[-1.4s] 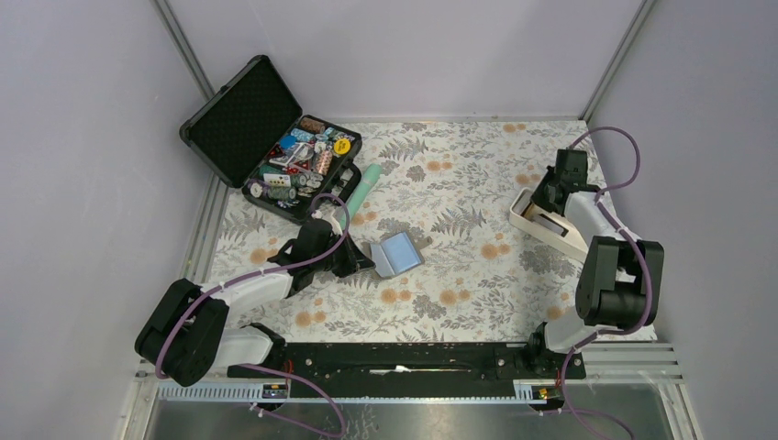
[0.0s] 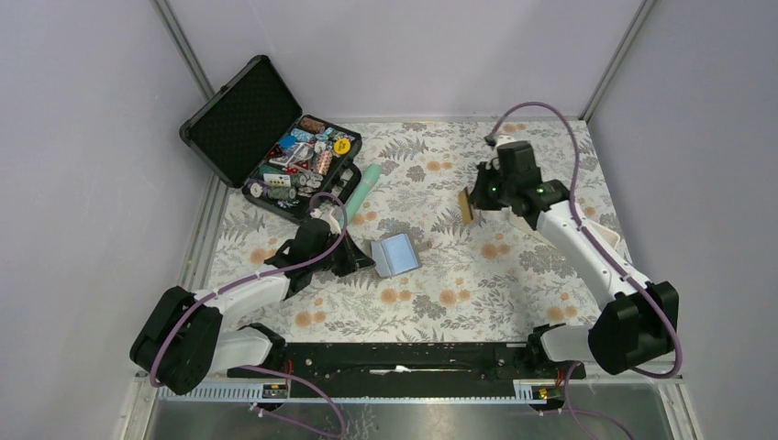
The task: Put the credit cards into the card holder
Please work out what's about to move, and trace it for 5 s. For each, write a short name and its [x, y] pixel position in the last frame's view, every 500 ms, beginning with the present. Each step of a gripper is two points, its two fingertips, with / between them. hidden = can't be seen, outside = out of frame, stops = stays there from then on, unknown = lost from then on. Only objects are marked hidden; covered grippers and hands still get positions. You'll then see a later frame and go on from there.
orange credit card with black stripe: [466, 205] [407, 240] [401, 244] [396, 245] [415, 232] [404, 217] [400, 220] [392, 227] [383, 232] [378, 233] [392, 233]
robot's left gripper: [373, 262]/[374, 262] [373, 262]/[374, 262] [371, 261]/[374, 260] [355, 265]/[373, 259] [358, 236]/[383, 231] [383, 210]/[397, 209] [400, 216]/[400, 216] [392, 226]/[392, 225] [378, 229]/[378, 229] [376, 230]/[376, 230] [389, 229]/[390, 229]
robot's right gripper: [470, 199]/[470, 199] [407, 233]/[407, 233] [402, 237]/[402, 237] [399, 238]/[399, 238] [420, 224]/[420, 224] [413, 210]/[413, 210] [410, 212]/[411, 212] [420, 217]/[439, 213] [416, 240]/[430, 236] [422, 239]/[422, 239] [424, 224]/[424, 224]

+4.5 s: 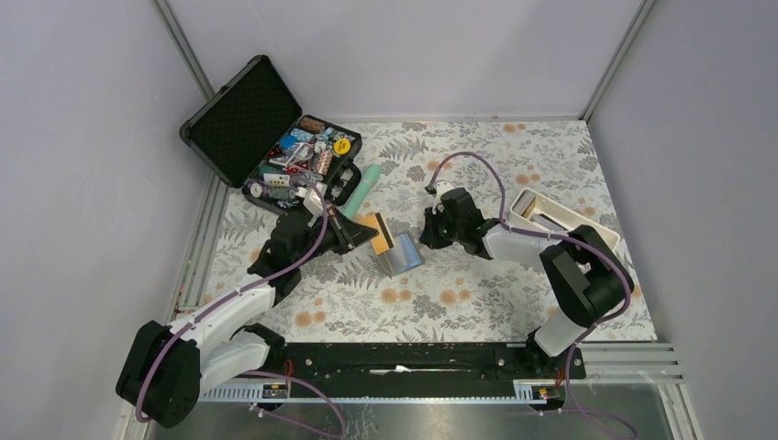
orange credit card with black stripe: [378, 233] [394, 233] [402, 239] [405, 244] [401, 242] [397, 243] [395, 243] [396, 245] stops
blue and grey card holder: [399, 254] [406, 243] [412, 243] [411, 243] [411, 244] [411, 245] [412, 246] [413, 247] [412, 248] stops
robot's left gripper: [376, 230]/[376, 230] [393, 230]/[393, 230] [401, 237]/[402, 237] [404, 241]/[404, 241] [400, 239]/[401, 239] [397, 240]/[397, 240] stops
robot's right gripper: [422, 239]/[422, 239] [424, 224]/[424, 224] [429, 232]/[429, 232] [430, 233]/[430, 233] [431, 232]/[431, 232] [432, 234]/[432, 234] [429, 242]/[442, 239] [427, 232]/[445, 229] [424, 249]/[438, 247] stops

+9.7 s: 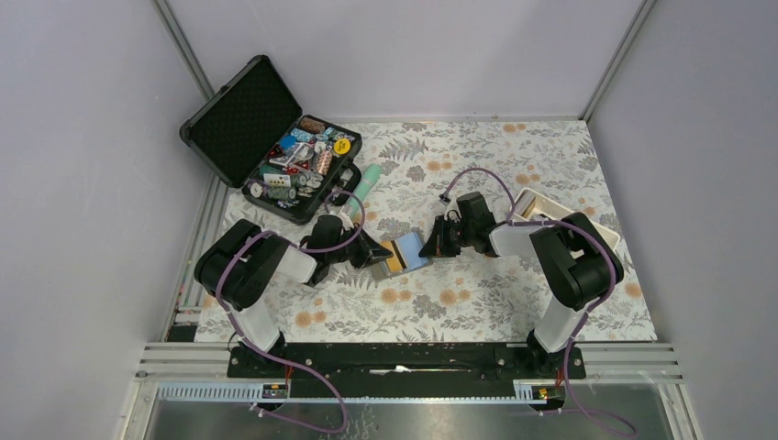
robot's left gripper: [391, 253]/[392, 253] [393, 254]/[393, 253] [394, 252]/[394, 252] [395, 252]/[396, 252] [397, 253]/[397, 252] [393, 254]/[400, 249] [391, 255]/[397, 251] [396, 255]/[402, 252] [395, 254]/[405, 250] [395, 255]/[407, 250] [400, 254]/[411, 249]

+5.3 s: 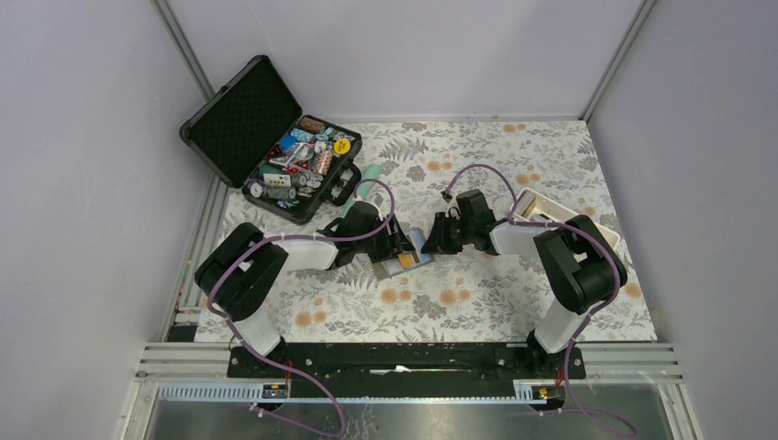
orange credit card with black stripe: [405, 252] [405, 252] [406, 252] [408, 252] [408, 251] [408, 249] [407, 245] [406, 242] [402, 240] stops
blue and grey card holder: [401, 253] [401, 253] [402, 253] [403, 252] [404, 251] [405, 249] [403, 246] [401, 243] [397, 241] [393, 239] [390, 238]
robot's left gripper: [398, 255]/[413, 249] [395, 257]/[413, 251] [399, 260]/[414, 255] [403, 261]/[417, 256] [404, 259]/[418, 255] [404, 256]/[418, 253] [403, 254]/[416, 251] [397, 247]/[410, 244] [390, 242]/[404, 238] [386, 240]/[400, 236] [385, 230]/[400, 226]

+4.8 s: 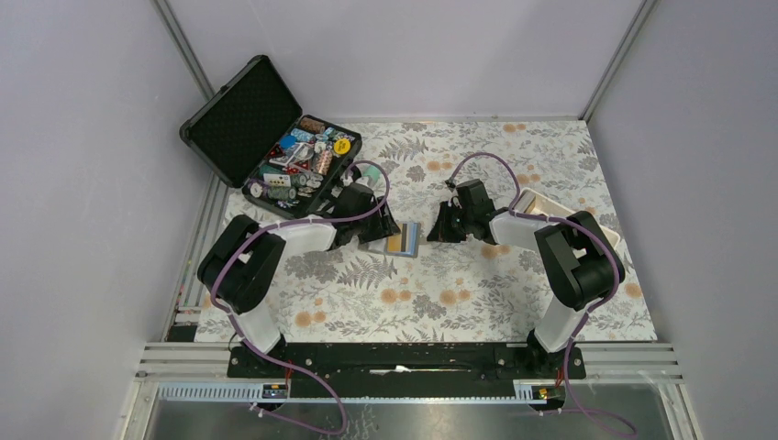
robot's left gripper: [383, 234]/[398, 230] [387, 229]/[401, 225] [389, 230]/[402, 227] [396, 228]/[408, 226] [395, 231]/[412, 228] [392, 233]/[417, 232] [390, 235]/[413, 236] [391, 235]/[413, 235] [392, 235]/[413, 235] [393, 233]/[411, 233] [382, 239]/[410, 240]

